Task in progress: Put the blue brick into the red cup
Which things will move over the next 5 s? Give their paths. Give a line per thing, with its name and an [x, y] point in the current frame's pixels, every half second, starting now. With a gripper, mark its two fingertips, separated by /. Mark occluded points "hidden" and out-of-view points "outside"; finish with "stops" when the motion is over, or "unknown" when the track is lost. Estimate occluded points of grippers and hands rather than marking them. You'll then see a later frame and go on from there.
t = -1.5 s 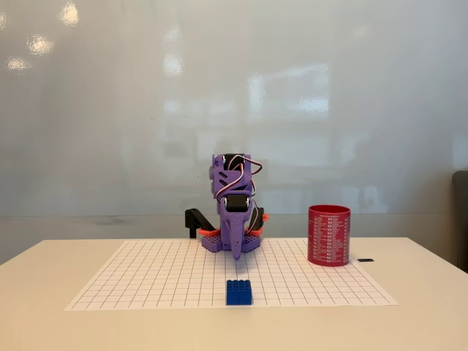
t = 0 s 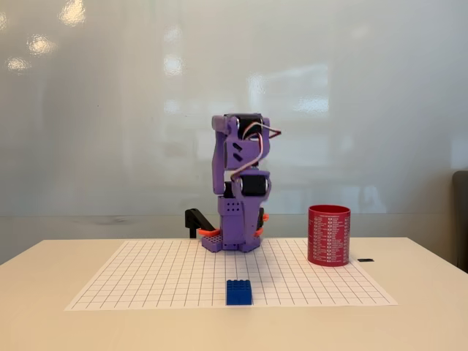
blue brick: [239, 292] [239, 292] [239, 292] [239, 292] [239, 292] [239, 292] [240, 290] [241, 284] [242, 279] [251, 236] [281, 172]
gripper: [250, 244]/[250, 244] [252, 273]/[252, 273] [247, 273]/[247, 273] [234, 264]/[234, 264] [235, 279]/[235, 279] [244, 276]/[244, 276] [244, 266]/[259, 292] [236, 284]/[230, 312] [237, 290]/[236, 298] [235, 258]/[237, 256] [282, 180]/[291, 169]

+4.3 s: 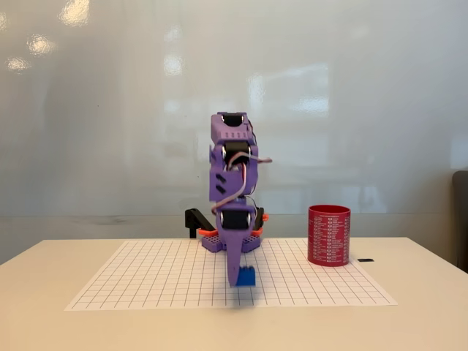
blue brick: [243, 276] [263, 176] [309, 167] [319, 173] [328, 198] hidden hidden hidden hidden hidden hidden
gripper: [236, 286]/[236, 291] [252, 191]/[258, 179] [302, 179]/[313, 171] [314, 184]/[326, 178] [322, 209]/[336, 205] [317, 205]/[361, 191] [319, 208]/[325, 206] [327, 202]/[327, 202] [235, 188]/[235, 188] [217, 129]/[217, 129] [245, 146]/[245, 146]

